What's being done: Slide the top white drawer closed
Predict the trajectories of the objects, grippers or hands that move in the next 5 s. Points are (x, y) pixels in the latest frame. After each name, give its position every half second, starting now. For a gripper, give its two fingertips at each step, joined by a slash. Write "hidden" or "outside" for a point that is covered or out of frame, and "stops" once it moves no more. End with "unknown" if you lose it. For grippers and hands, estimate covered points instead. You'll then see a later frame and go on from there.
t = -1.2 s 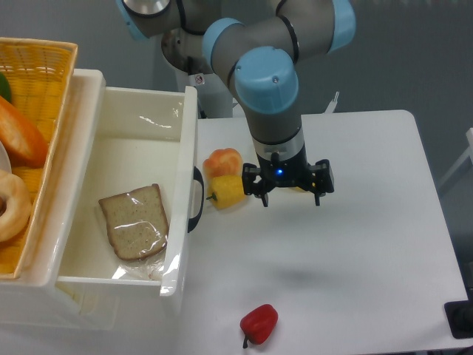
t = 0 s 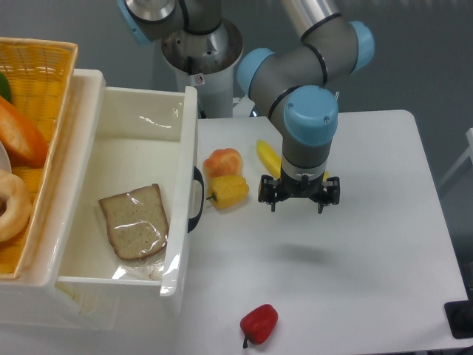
white drawer with black handle: (129, 189) (129, 189) (128, 189) (126, 189) (117, 188) (101, 187) (83, 187) (71, 187) (59, 187) (51, 186) (50, 186)
plastic-wrapped bread slice: (135, 223) (135, 223) (134, 222) (132, 222) (122, 220) (108, 220) (90, 220) (77, 219) hidden hidden hidden
gripper: (317, 207)/(274, 207) (296, 213)/(255, 211) (265, 213)/(225, 212) (249, 214)/(209, 211) (243, 209)/(202, 206) (230, 209)/(189, 204) (213, 210)/(171, 203) (204, 211)/(161, 202) (194, 210)/(151, 200) (185, 210)/(142, 200) (195, 211)/(152, 202)

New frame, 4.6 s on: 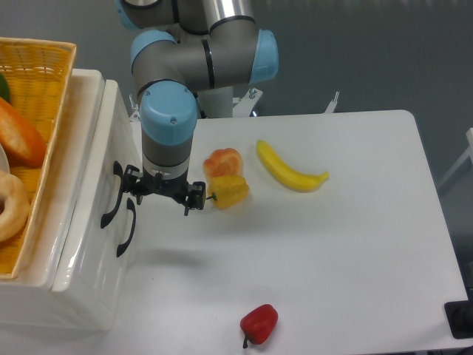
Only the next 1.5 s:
gripper: (185, 210)/(141, 200) (205, 211)/(161, 203) (305, 203)/(258, 200) (388, 172)/(342, 164)

